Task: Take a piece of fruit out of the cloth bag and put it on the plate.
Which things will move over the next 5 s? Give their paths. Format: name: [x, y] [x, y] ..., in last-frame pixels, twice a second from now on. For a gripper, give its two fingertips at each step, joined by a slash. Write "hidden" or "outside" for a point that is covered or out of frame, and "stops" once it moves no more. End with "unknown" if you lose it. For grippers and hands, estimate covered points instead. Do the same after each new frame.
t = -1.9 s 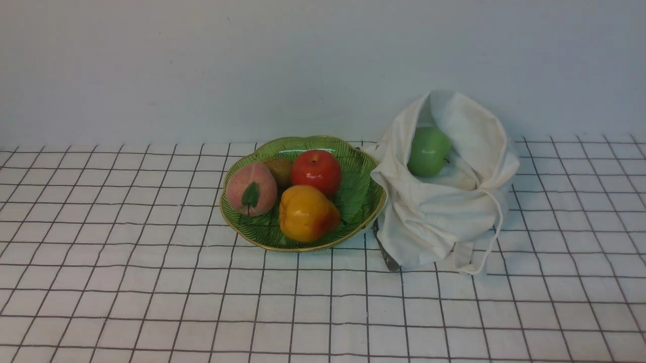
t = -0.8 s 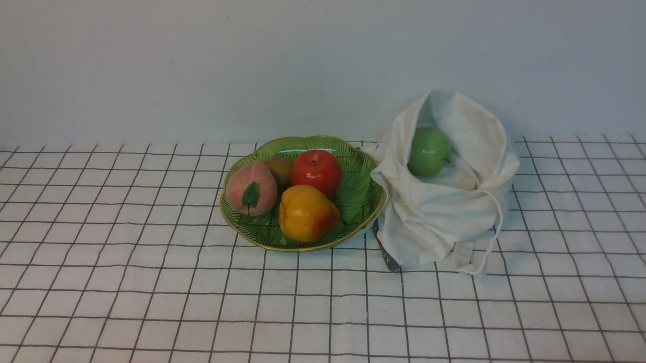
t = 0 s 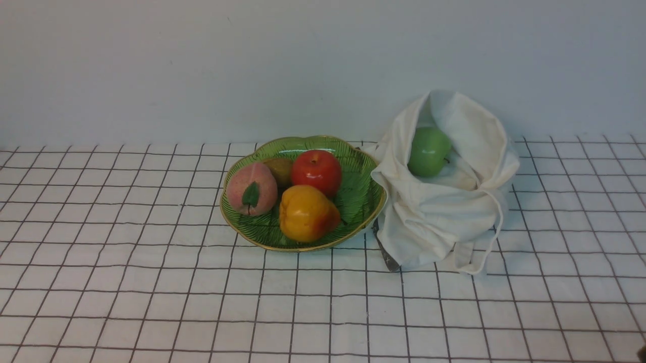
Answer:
green apple: [428, 151] [428, 151] [428, 151] [428, 151] [428, 151] [426, 153] [425, 153] [433, 154] [412, 152] [354, 145] [345, 193]
robot's right gripper: outside outside outside [555, 198]/[559, 198] [464, 131]/[503, 130] [418, 132]/[454, 132] [411, 141]/[445, 140] [416, 149]/[447, 145] [453, 104]/[489, 96] [343, 131]/[377, 126] [324, 172]/[365, 161]

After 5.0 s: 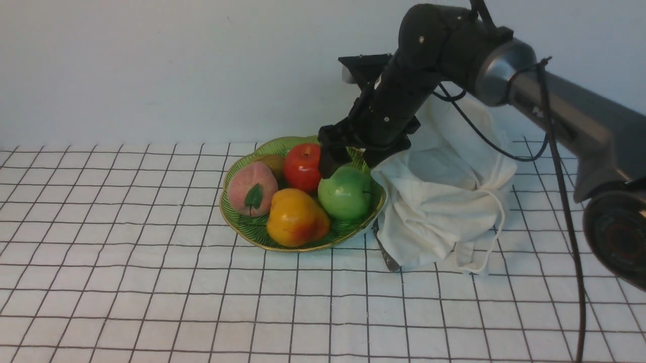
robot's right gripper: [324, 172]/[365, 161] [344, 30]/[393, 28] outside outside outside outside outside outside outside stops

